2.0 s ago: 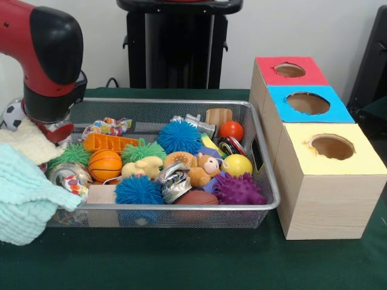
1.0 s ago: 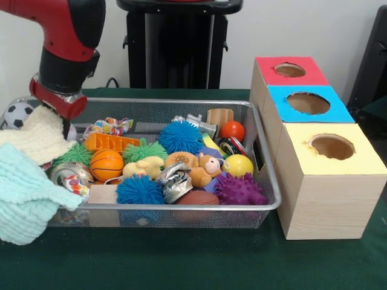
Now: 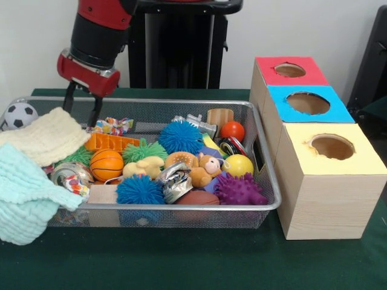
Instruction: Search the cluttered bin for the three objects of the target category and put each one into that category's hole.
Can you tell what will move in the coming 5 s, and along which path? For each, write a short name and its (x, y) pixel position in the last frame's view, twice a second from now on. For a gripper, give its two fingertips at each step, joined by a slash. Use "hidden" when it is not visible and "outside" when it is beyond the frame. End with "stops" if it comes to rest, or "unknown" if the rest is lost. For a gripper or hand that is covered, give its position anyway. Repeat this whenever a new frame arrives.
green spiky ball: (72, 158) (72, 158) (72, 158) (72, 158) (72, 158) (72, 158) (72, 158) (71, 157) (69, 155) (67, 151) (72, 152)
green spiky ball: (145, 156) (145, 156) (145, 156) (145, 156) (145, 156) (144, 156) (144, 156) (142, 156) (141, 156) (143, 150) (145, 147)
blue spiky ball: (140, 195) (140, 195) (140, 195) (140, 195) (140, 195) (139, 195) (139, 195) (133, 196) (125, 199) (122, 196) (125, 193)
small basketball: (106, 166) (106, 166) (106, 166) (106, 166) (106, 166) (106, 166) (106, 166) (102, 165) (96, 163) (93, 149) (98, 140)
orange toy block: (112, 144) (112, 144) (112, 144) (112, 144) (112, 144) (112, 144) (112, 144) (113, 143) (113, 142) (111, 134) (107, 127)
orange toy block: hidden hidden hidden hidden hidden hidden hidden hidden hidden (128, 139) (134, 130)
yellow plush duck: (143, 169) (143, 169) (143, 169) (143, 169) (143, 169) (143, 169) (142, 169) (129, 171) (115, 172) (91, 174) (91, 171)
plush monkey: (205, 170) (205, 170) (205, 170) (205, 170) (205, 170) (204, 170) (202, 172) (190, 178) (174, 178) (150, 168) (141, 171)
toy hamburger: (181, 165) (181, 165) (181, 165) (181, 165) (181, 165) (180, 165) (179, 166) hidden hidden (174, 169) (173, 168)
crushed silver can: (175, 182) (175, 182) (175, 182) (175, 182) (175, 182) (174, 182) (171, 180) (154, 171) (139, 170) (121, 166) (112, 167)
brown toy football: (197, 204) (197, 204) (197, 204) (197, 204) (197, 204) (195, 204) (189, 203) (175, 198) (160, 194) (159, 197) (159, 198)
yellow smiley ball: (238, 169) (238, 169) (238, 169) (238, 169) (238, 169) (237, 169) (233, 174) (219, 177) (209, 178) stops
purple spiky toy: (240, 192) (240, 192) (240, 192) (240, 192) (240, 192) (240, 192) (237, 193) (234, 194) (227, 197) stops
gripper: (84, 124)/(66, 115) (98, 124)/(78, 116) (99, 127)/(78, 119) (133, 139)/(112, 133) (188, 145)/(167, 141) (228, 149)/(208, 145) (227, 167)/(209, 161) (193, 204)/(173, 196) (176, 214)/(156, 204) (126, 178)/(112, 164) (125, 116)/(115, 99)

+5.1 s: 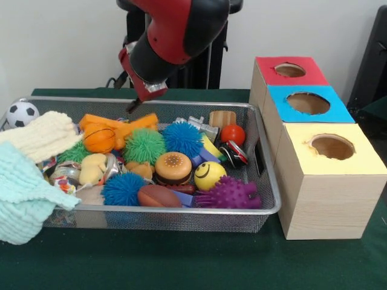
green spiky ball: (73, 152) (76, 152) (78, 153) (81, 153) (83, 153) stops
green spiky ball: (145, 147) (146, 148) (150, 153) (157, 154) (168, 148) (179, 143) (178, 144) stops
blue spiky ball: (182, 140) (182, 140) (184, 141) (188, 142) (202, 144) (217, 144) (219, 144) (218, 143) (215, 142) stops
small basketball: (99, 138) (107, 142) (111, 143) (126, 144) (137, 144) (150, 140) stops
orange toy block: (136, 127) (143, 130) (148, 133) (159, 133) (182, 127) (193, 128) (195, 129) (194, 129) (192, 128) stops
toy hamburger: (173, 168) (173, 168) (175, 169) (179, 172) (179, 172) (182, 170) stops
red ball: (233, 136) (233, 136) (233, 136) (235, 139) (239, 150) (243, 154) (244, 154) (243, 154) (241, 152) stops
silver toy robot: (197, 128) (197, 128) (198, 128) (205, 126) (223, 120) (241, 120) (243, 121) (239, 119) (235, 120) (236, 121) (238, 121)
crushed black and red can: (233, 155) (233, 155) (233, 155) (236, 159) (239, 173) (246, 176) (247, 176) stops
gripper: (125, 108)/(115, 91) (127, 111)/(118, 95) (148, 150)/(137, 138) (157, 150)/(147, 140) (182, 143)/(174, 132) (235, 128)/(226, 119) (239, 128)/(227, 120) (240, 129)/(223, 122) (210, 125)/(194, 115) (171, 122)/(155, 110) (146, 118)/(130, 105)

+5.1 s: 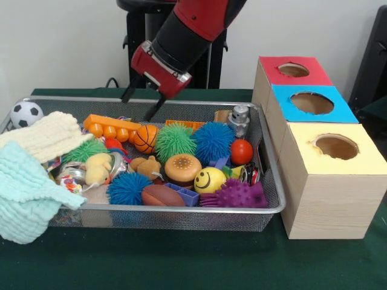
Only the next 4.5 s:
cream cloth: (43, 138) (43, 138) (42, 138) (38, 140) (27, 144) (21, 145) (34, 143) (58, 138) (93, 131) (118, 127)
green spiky ball: (85, 153) (85, 153) (84, 154) (79, 156) (73, 160) (73, 160) (89, 154) (120, 146) (157, 140) (180, 140)
yellow plush duck: (98, 169) (98, 169) (98, 169) (98, 169) (96, 170) (94, 170) (98, 169) (103, 168) (108, 167) (112, 166)
plush monkey: (146, 168) (146, 168) (146, 168) (146, 168) (145, 168) (144, 168) (147, 167) (152, 167) (156, 167) (157, 167)
crushed silver can: (116, 167) (116, 167) (116, 167) (116, 167) (115, 166) (113, 166) (118, 166) (127, 167) (134, 167) (136, 165)
colourful candy wrapper: (109, 128) (109, 128) hidden (109, 128) (108, 128) (108, 128) (109, 127) (126, 112) (167, 87) (195, 82)
gripper: (136, 117)/(120, 103) (102, 135)/(84, 121) (76, 152)/(59, 138) (59, 162)/(42, 147) (41, 171)/(37, 168) (39, 168)/(39, 168) (68, 156)/(68, 156) (110, 142)/(110, 142) (157, 128)/(157, 128) (204, 117)/(204, 117)

